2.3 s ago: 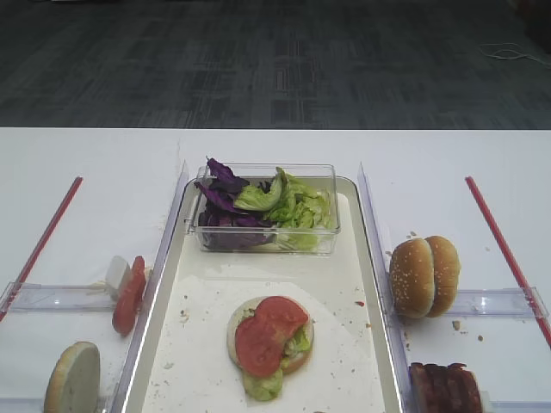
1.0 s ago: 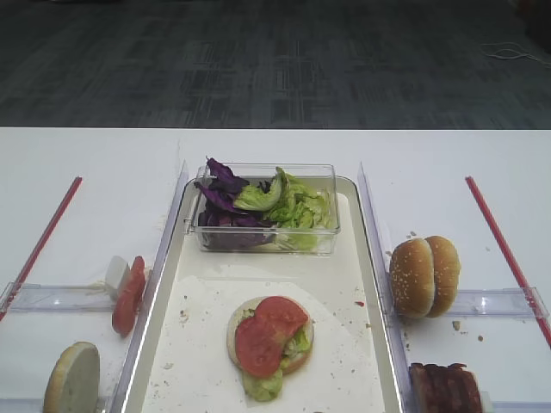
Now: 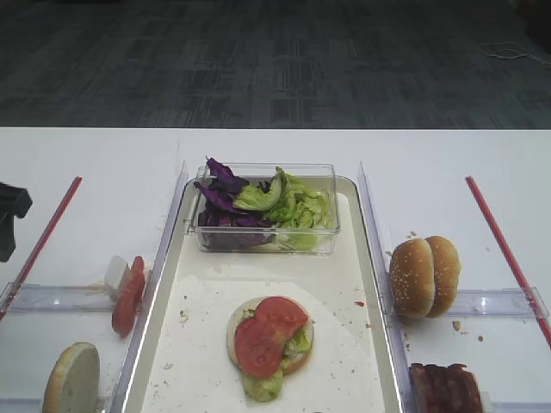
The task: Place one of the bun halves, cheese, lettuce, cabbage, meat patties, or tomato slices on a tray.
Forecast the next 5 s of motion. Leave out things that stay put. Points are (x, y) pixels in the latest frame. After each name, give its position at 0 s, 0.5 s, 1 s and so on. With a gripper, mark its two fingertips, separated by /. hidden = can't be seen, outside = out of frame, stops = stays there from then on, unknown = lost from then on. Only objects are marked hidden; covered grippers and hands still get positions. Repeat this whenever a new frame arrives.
purple cabbage leaf: (220, 200) (220, 200) (220, 200) (220, 201) (221, 203) (222, 205) hidden hidden hidden (224, 179) (222, 176)
robot's left gripper: outside (12, 189)/(58, 192) (38, 171)/(82, 172) (155, 176)/(193, 185) (214, 184)/(250, 199) (211, 209)/(240, 225) (213, 212)/(240, 229) (220, 225)/(233, 234) (226, 227)/(228, 228) (221, 189)/(223, 191) (216, 176)/(218, 178)

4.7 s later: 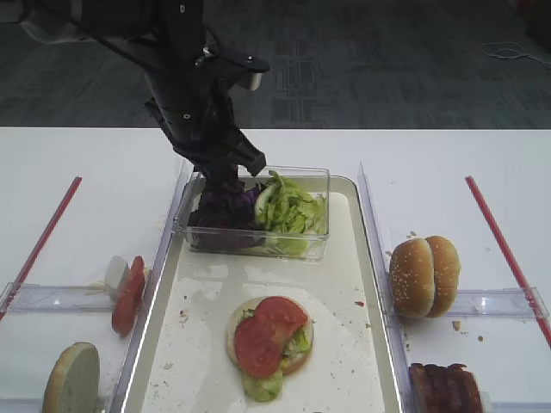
purple cabbage leaf: (224, 179) (221, 175) (209, 203) (186, 231) (220, 272) hidden hidden hidden (275, 328) (277, 320) (279, 312)
robot's left gripper: (220, 179)/(222, 180) (217, 183)/(220, 184) (202, 211)/(204, 212) (175, 238)/(178, 239) (213, 274)/(216, 276) (274, 308)/(277, 311) (269, 330)/(272, 333) (259, 326)/(272, 341) (254, 302)/(287, 339) (255, 291)/(290, 327) (265, 263)/(302, 298)

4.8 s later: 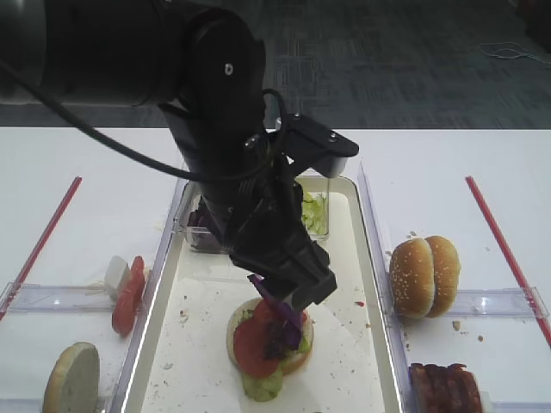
robot's left gripper: (263, 270)/(299, 305) (222, 237)/(258, 262) (33, 193)/(77, 199) outside/(34, 198) outside/(16, 203) outside outside outside stops

